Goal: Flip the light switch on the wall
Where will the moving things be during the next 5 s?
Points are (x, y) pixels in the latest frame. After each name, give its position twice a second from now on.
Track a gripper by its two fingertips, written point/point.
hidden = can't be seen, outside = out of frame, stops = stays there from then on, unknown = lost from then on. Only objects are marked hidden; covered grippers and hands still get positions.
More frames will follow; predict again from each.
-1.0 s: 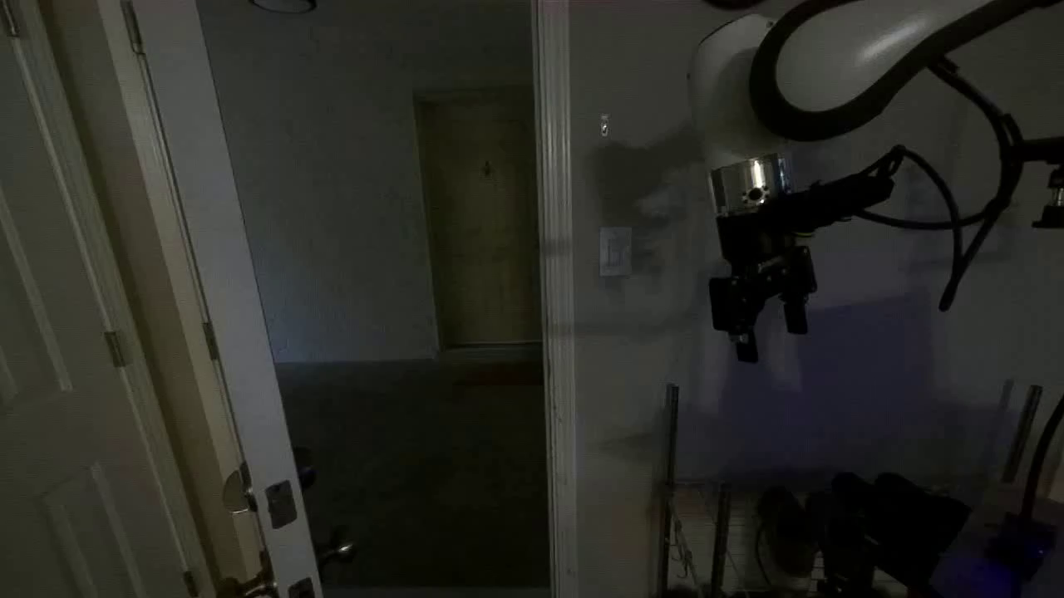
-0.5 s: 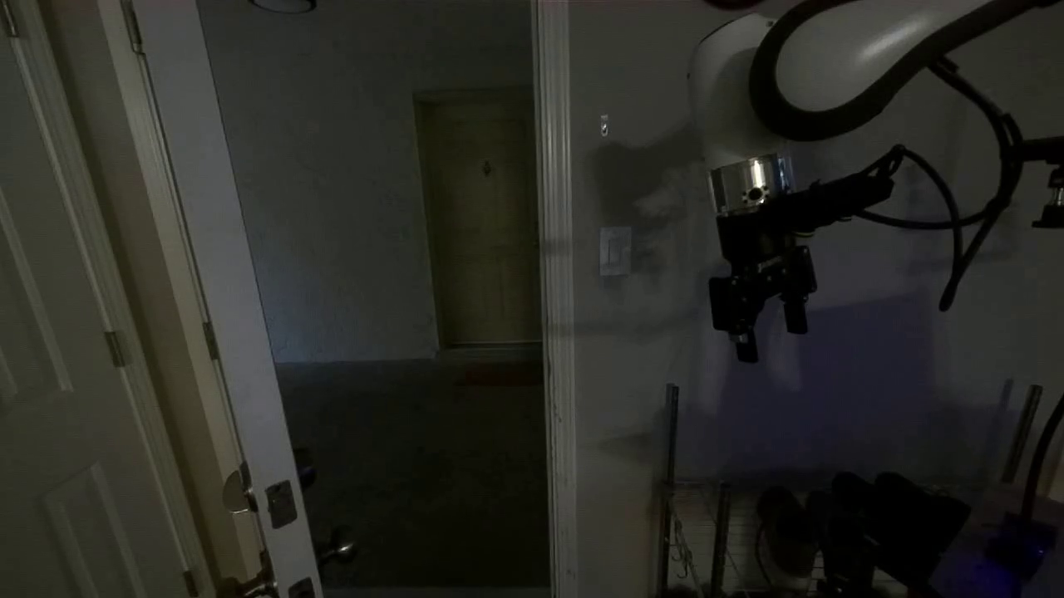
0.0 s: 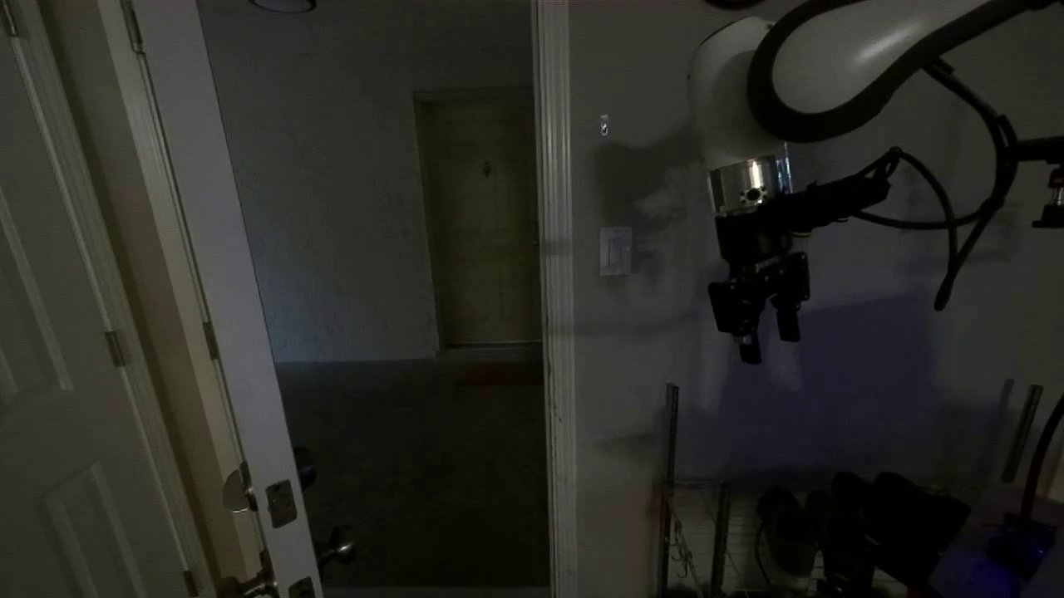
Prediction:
gripper: (789, 339)/(752, 359) (717, 350)/(703, 356) (667, 336)/(664, 337) (641, 313)/(639, 313) (631, 285)/(629, 285) (624, 272)/(622, 272) (619, 260)/(617, 261) (619, 253)/(617, 254) stops

